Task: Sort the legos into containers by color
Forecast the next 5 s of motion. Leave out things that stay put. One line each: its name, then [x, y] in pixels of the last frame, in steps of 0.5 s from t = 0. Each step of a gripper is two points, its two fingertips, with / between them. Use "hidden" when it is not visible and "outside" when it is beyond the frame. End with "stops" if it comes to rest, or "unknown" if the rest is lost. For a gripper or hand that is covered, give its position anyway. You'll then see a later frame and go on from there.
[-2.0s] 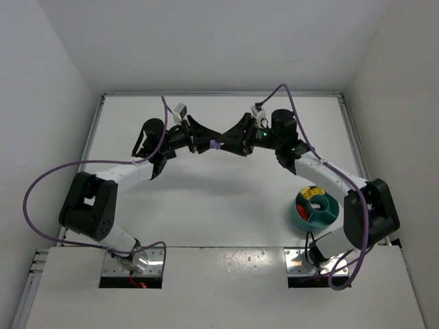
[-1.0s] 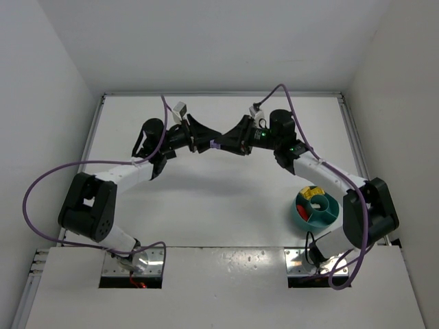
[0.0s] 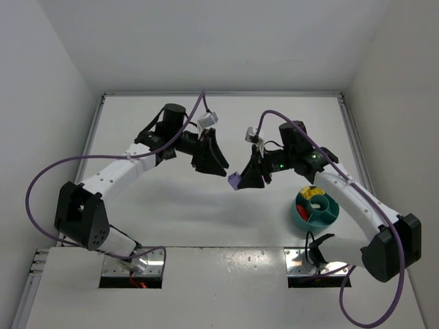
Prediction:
purple square lego: [235, 181] [237, 181] [238, 182] [238, 183] [239, 182] [250, 192] [278, 180] [326, 169] [341, 182] [336, 196] [334, 201]
small purple lego: [233, 181] [235, 180] [236, 181] [235, 182] [236, 181] [232, 166] [231, 161] stops
robot's left gripper: [229, 167]/[226, 174] [235, 176]/[232, 184] [236, 175]/[235, 183] [235, 172]/[234, 182] [237, 178]/[236, 183] [233, 165]/[232, 170] [231, 159]/[231, 164] stops
robot's right gripper: [238, 184]/[239, 178] [238, 184]/[239, 178] [240, 184]/[241, 178] [239, 186]/[240, 180] [239, 185]/[240, 179] [248, 195]/[250, 188] [275, 178]/[279, 172] [326, 168]/[331, 163] [352, 190]/[356, 184] [339, 196]/[341, 190] [335, 201]/[336, 195]

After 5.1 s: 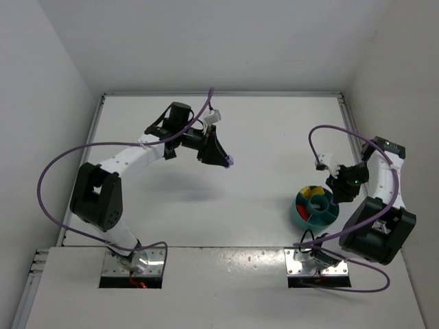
small purple lego: [229, 161] [229, 162] [236, 168] [250, 179] [254, 180] [254, 180] hidden hidden [334, 183] [329, 203] [331, 203]
robot's left gripper: [228, 160]/[229, 164] [229, 161]/[228, 165] [236, 169]/[235, 171] [251, 180]/[250, 183] [256, 179]/[255, 181] [256, 180]/[255, 181] [255, 177]/[254, 180] [241, 159]/[241, 163] [236, 159]/[237, 163] [233, 156]/[234, 161] [233, 156]/[234, 161]
robot's right gripper: [334, 201]/[336, 195] [335, 189]/[338, 177] [296, 183]/[298, 163] [274, 167]/[273, 147] [261, 180]/[257, 161] [256, 184]/[253, 174] [262, 182]/[261, 175] [305, 189]/[306, 183] [335, 180]/[338, 176] [331, 206]/[333, 201] [333, 204]/[336, 200]

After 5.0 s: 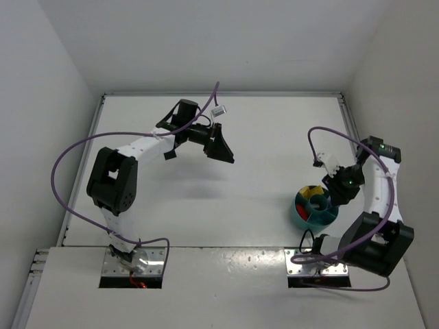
black square lego: [169, 154] [169, 154] [169, 154] [169, 154] [169, 154] [169, 154] [169, 154] [169, 154] [169, 152] [174, 155] [200, 167]
robot's left gripper: [233, 156]/[234, 161] [233, 157]/[234, 161] [229, 157]/[233, 162] [170, 138]/[185, 146] [151, 144]/[165, 157] [169, 145]/[178, 160] [172, 145]/[179, 159] [164, 148]/[170, 161] [165, 150]/[168, 158] [169, 153]/[172, 160] [195, 167]/[197, 175]
robot's right gripper: [333, 204]/[336, 200] [332, 203]/[335, 200] [332, 200]/[341, 192] [324, 176]/[332, 166] [313, 182]/[321, 173] [310, 181]/[317, 172] [307, 181]/[314, 172] [305, 182]/[312, 173] [300, 177]/[307, 168] [274, 158]/[281, 156] [252, 145]/[257, 153]

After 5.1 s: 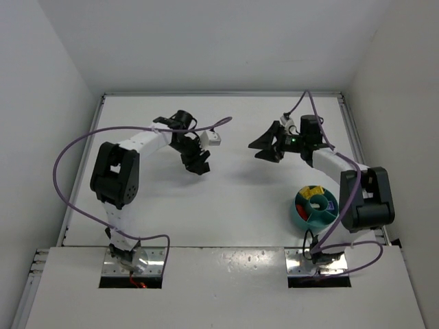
black square lego: [202, 169] [216, 166] [227, 164] [235, 159] [276, 139] [320, 155] hidden hidden hidden hidden hidden
robot's left gripper: [199, 166]/[202, 174] [218, 164]/[220, 173] [224, 160]/[226, 169] [225, 156]/[229, 170] [216, 153]/[220, 171] [215, 163]/[217, 178] [216, 166]/[217, 180] [217, 166]/[218, 180] [217, 168]/[218, 181] stops
robot's right gripper: [249, 145]/[255, 154] [237, 150]/[241, 159] [230, 155]/[235, 163] [231, 158]/[231, 159] [277, 135]/[278, 135] [324, 160]/[324, 159] [326, 191]/[326, 190] [321, 201]/[321, 201] [315, 211]/[315, 211] [317, 218]/[317, 217] [318, 219]/[319, 218]

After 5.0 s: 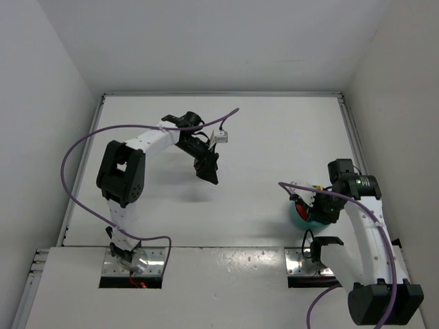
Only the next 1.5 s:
robot's left gripper: [217, 170]/[218, 183] [217, 170]/[218, 183] [217, 171]/[218, 183] [207, 152]/[217, 162]
robot's right gripper: [318, 219]/[319, 218] [318, 221]/[319, 216] [314, 207]/[316, 203] [292, 143]/[305, 134]

